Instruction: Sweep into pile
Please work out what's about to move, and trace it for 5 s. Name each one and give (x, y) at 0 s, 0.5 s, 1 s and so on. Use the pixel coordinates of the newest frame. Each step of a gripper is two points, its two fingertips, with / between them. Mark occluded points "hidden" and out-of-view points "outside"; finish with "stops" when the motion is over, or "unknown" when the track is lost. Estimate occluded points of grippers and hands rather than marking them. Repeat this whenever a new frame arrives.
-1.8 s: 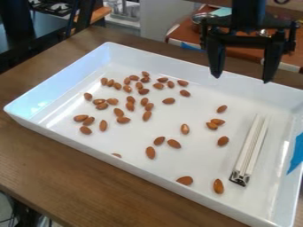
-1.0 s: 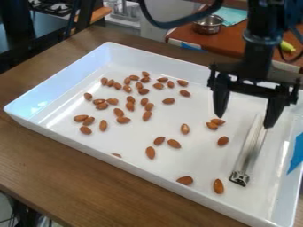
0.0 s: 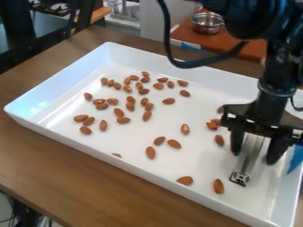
silver metal bar: (251, 149) (242, 141) (211, 123) (182, 105) (150, 91) (119, 90) (96, 95) (141, 111) (186, 127) (231, 143) (228, 153)
brown almonds: (143, 109) (143, 109) (141, 108) (136, 107) (125, 104) (111, 102) (100, 101) stops
black robot gripper: (236, 155)/(270, 164) (229, 145)/(253, 151) (202, 127)/(221, 132) (175, 108)/(191, 113) (143, 94)/(158, 99) (112, 94)/(127, 98) (89, 99)/(105, 102) (131, 114)/(151, 118) (174, 130)/(197, 134) (217, 145)/(242, 150) (214, 156)/(239, 162)

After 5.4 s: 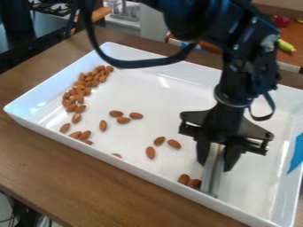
silver metal bar: (215, 160) (178, 148) (146, 131) (114, 114) (86, 105) (98, 107) (129, 113) (139, 128) (127, 137) (105, 123) (84, 108)
brown almonds: (98, 101) (96, 100) (93, 98) (88, 96) (82, 95) (79, 96) (79, 96) (77, 97) (76, 99) (75, 99) (72, 98)
black robot gripper: (202, 165)/(226, 171) (169, 152)/(190, 158) (140, 133)/(158, 139) (111, 115)/(125, 122) (85, 104)/(97, 113) (95, 106)/(109, 114) (123, 113)/(141, 120) (132, 128)/(151, 135) (121, 135)/(139, 143) (101, 121)/(117, 130) (81, 105)/(95, 116)

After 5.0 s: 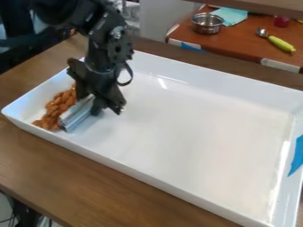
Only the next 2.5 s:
silver metal bar: (84, 108) (81, 115) (137, 117) (217, 107) (246, 126) (251, 148)
black robot gripper: (81, 105)/(95, 116) (80, 111)/(94, 122) (133, 115)/(150, 126) (206, 108)/(228, 120) (227, 126)/(257, 138) (213, 125)/(255, 136)

